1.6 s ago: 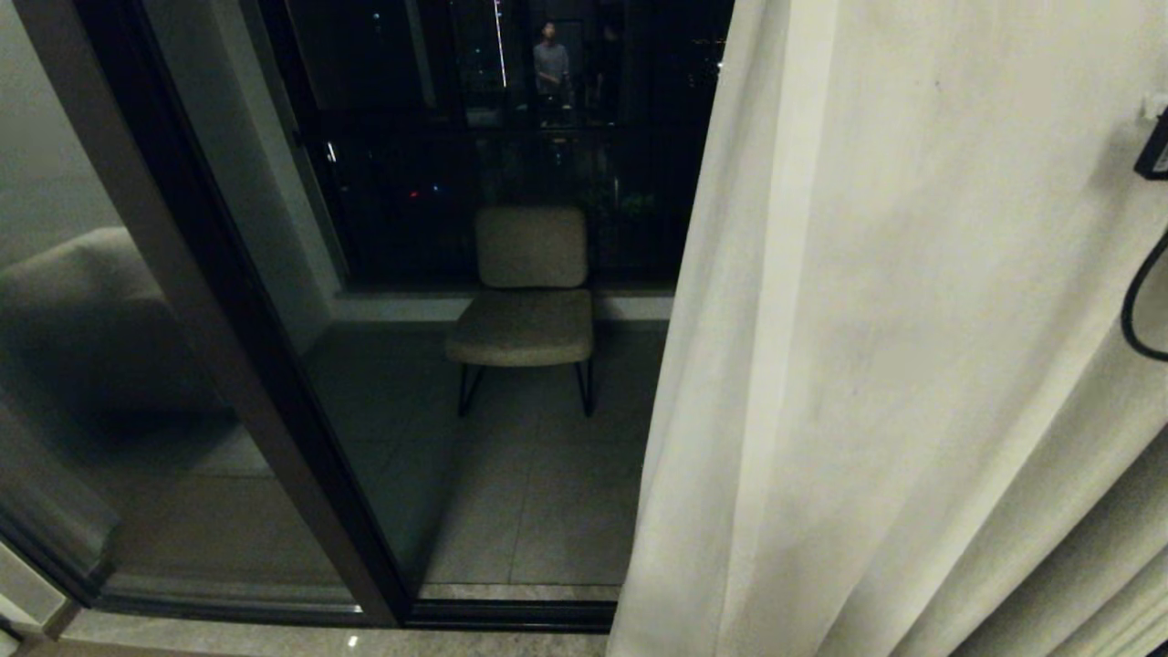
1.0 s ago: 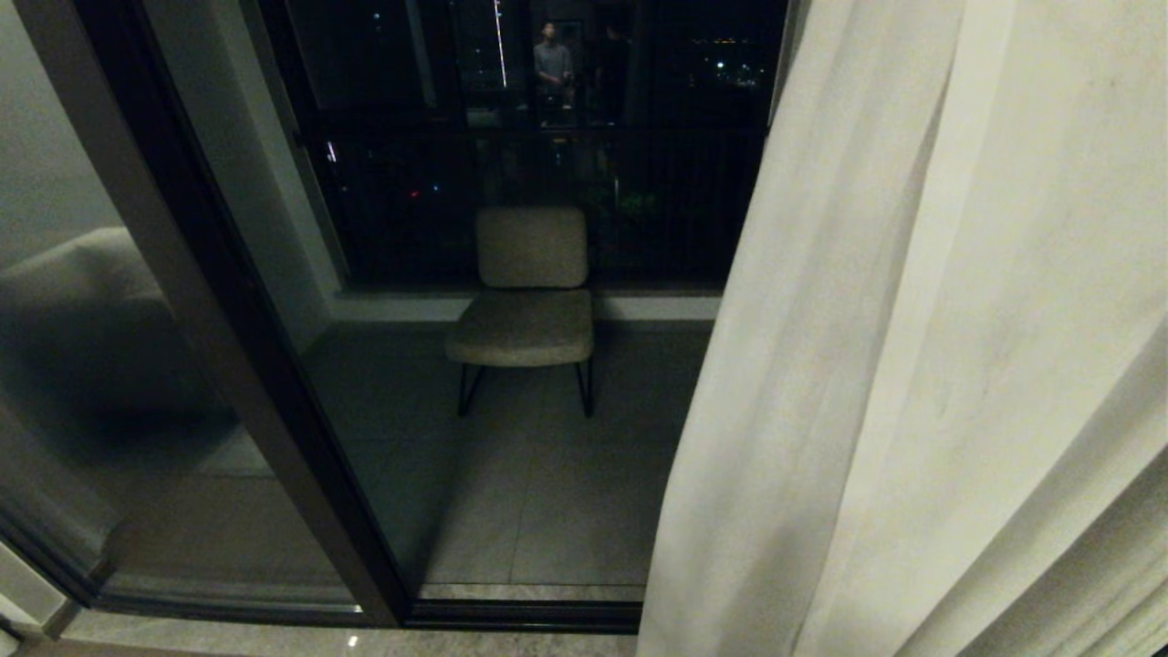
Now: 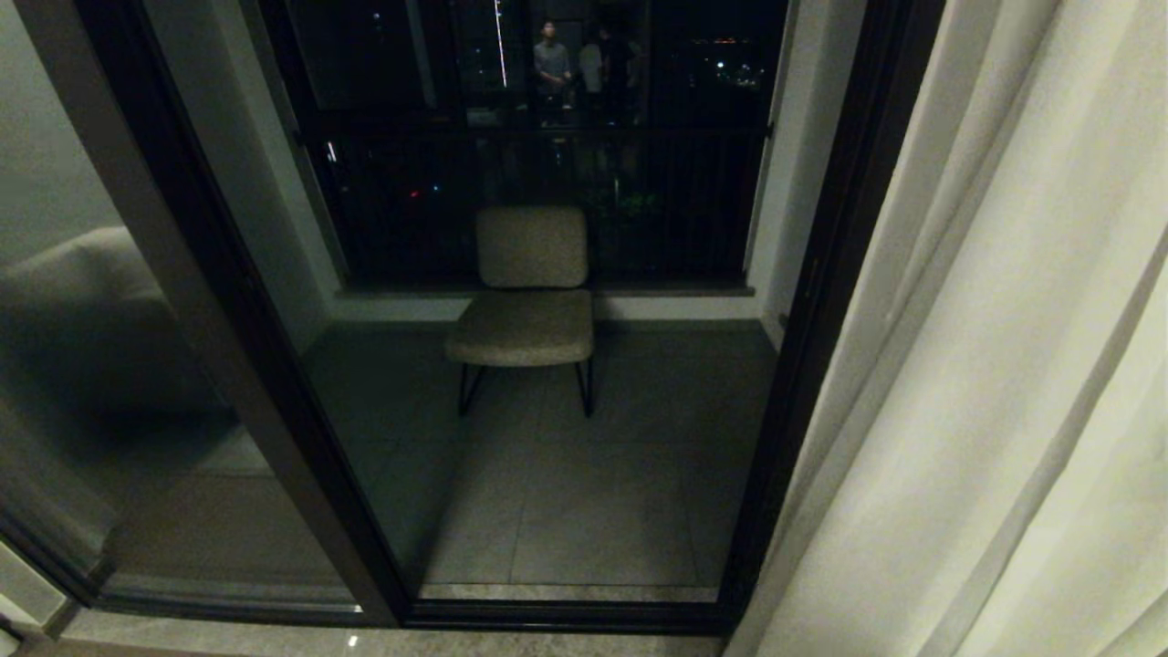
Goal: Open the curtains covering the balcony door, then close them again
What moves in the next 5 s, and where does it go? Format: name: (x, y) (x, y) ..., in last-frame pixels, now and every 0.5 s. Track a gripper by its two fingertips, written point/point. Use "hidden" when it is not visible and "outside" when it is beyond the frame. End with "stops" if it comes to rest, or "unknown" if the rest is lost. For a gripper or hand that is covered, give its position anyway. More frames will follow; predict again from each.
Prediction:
white sheer curtain: (1013, 365) (1003, 351) (992, 338) (980, 328) (964, 328) stops
robot's right gripper: outside outside outside outside outside outside outside outside outside (1156, 201)/(1158, 200) (1013, 100)/(1015, 99)

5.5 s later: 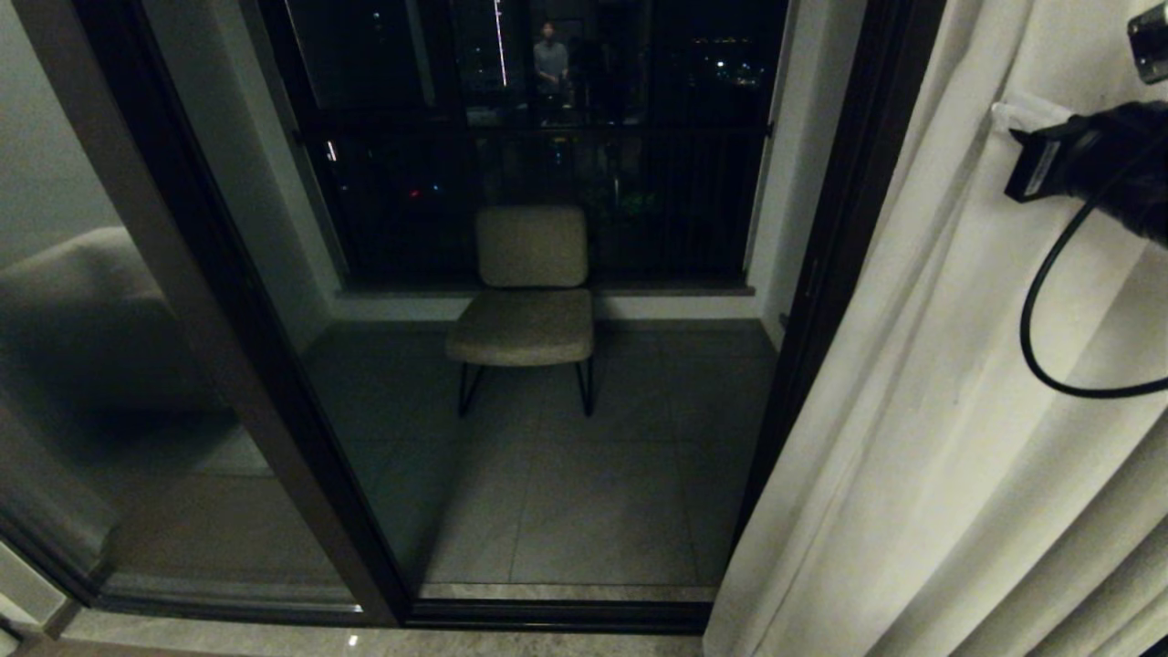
white sheer curtain: (964, 328) (969, 334) (999, 354) (1018, 368) (1010, 354) (1002, 340) (995, 331) stops
robot's right gripper: (999, 119)/(1001, 119) (1097, 116)/(1100, 116) outside outside outside outside outside outside outside outside outside

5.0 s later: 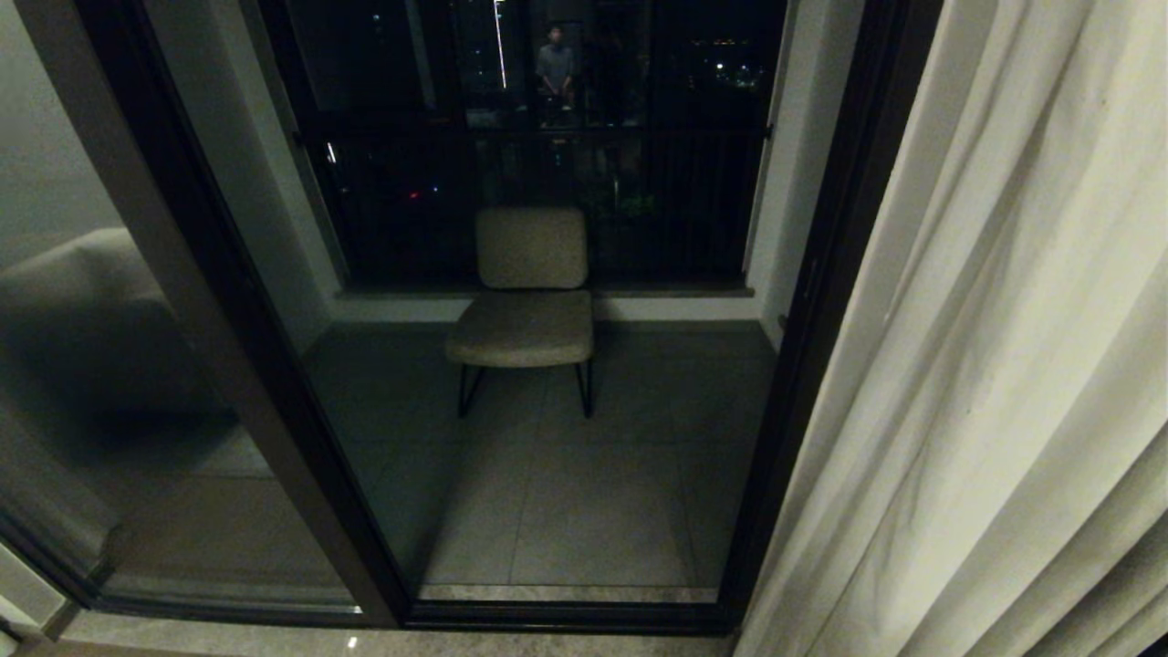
robot's right gripper: outside outside outside outside outside outside outside outside (1142, 39)/outside (1095, 40)/outside (1074, 50)/outside

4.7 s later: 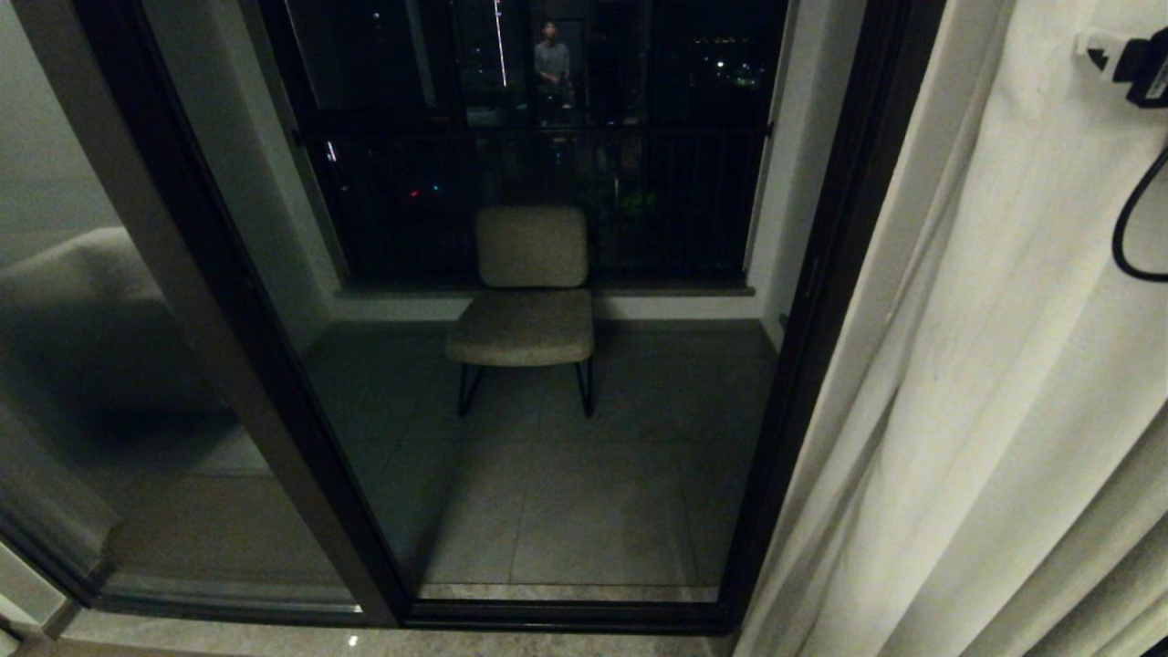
robot's right gripper: (1080, 46)/outside (1092, 51)/outside (1134, 46)/(1138, 46) (1117, 32)/(1121, 32) (1100, 34)/(1104, 34) (1101, 33)/(1105, 33) (1100, 34)/(1104, 34) (1100, 36)/(1103, 36) (1096, 40)/(1100, 40) (1091, 52)/(1095, 51) (1076, 52)/(1080, 52)

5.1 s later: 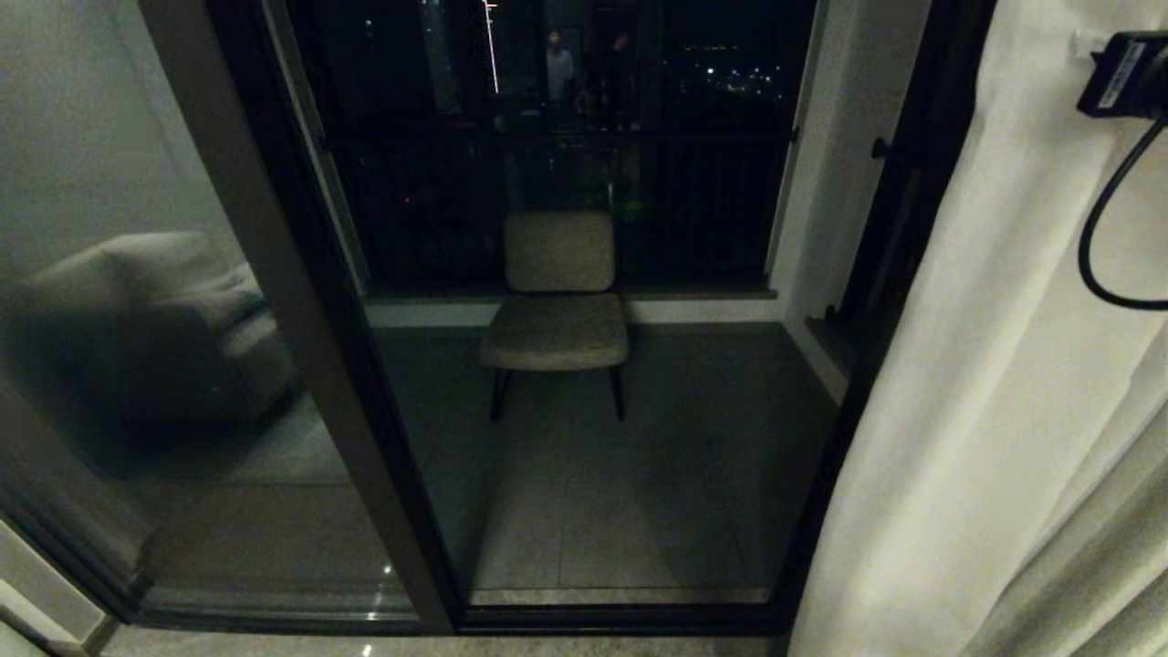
white sheer curtain: (1004, 339) (993, 343) (982, 347) (982, 358) (989, 361) (989, 361) (986, 356) (982, 349) (977, 343) stops
robot's right gripper: (1070, 54)/(1074, 54) (1060, 58)/(1063, 57) (1051, 60)/(1055, 60) (1050, 59)/(1053, 59) (1048, 59)/(1052, 59) (1045, 61)/(1049, 61) (1019, 67)/(1022, 66) stops

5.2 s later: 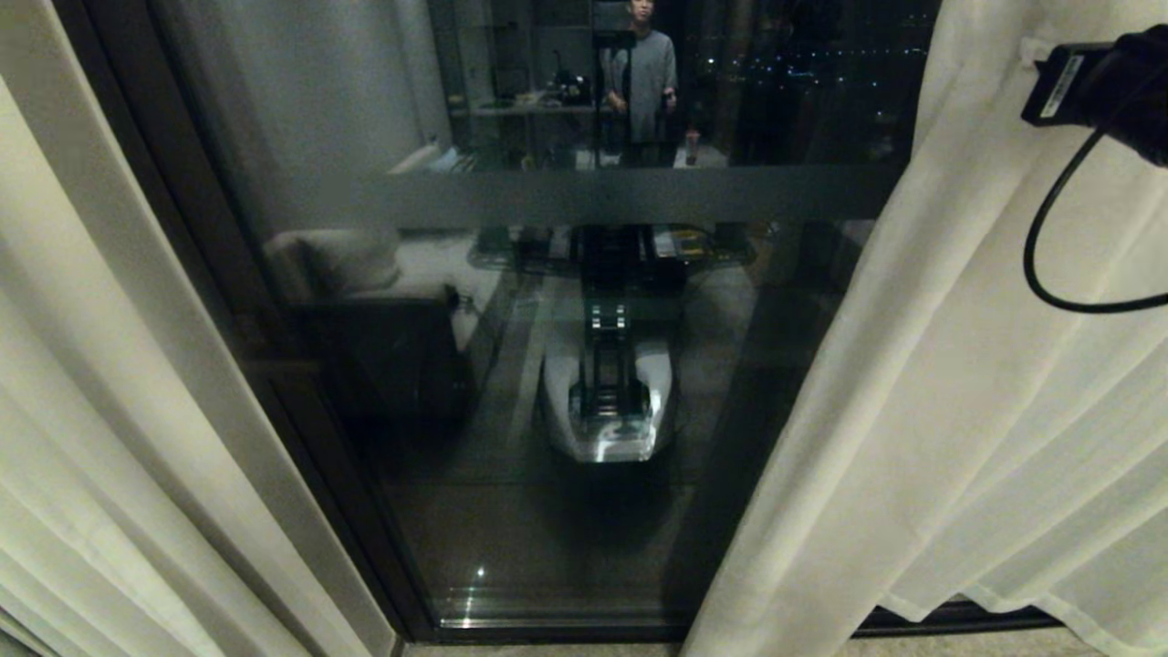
white sheer curtain: (967, 339) (963, 337) (958, 326) (949, 318) (938, 318) (938, 318) (941, 319) (966, 328) (984, 328) stops
robot's right gripper: (1014, 65)/(1018, 65) (984, 63)/(988, 63) (935, 52)/(938, 52) (843, 50)/(847, 50) (810, 68)/(813, 68) (818, 69)/(821, 69) (806, 62)/(862, 50) (852, 84)/(951, 61) (974, 177)/(1104, 143) (1096, 388)/outside (1165, 506)/outside

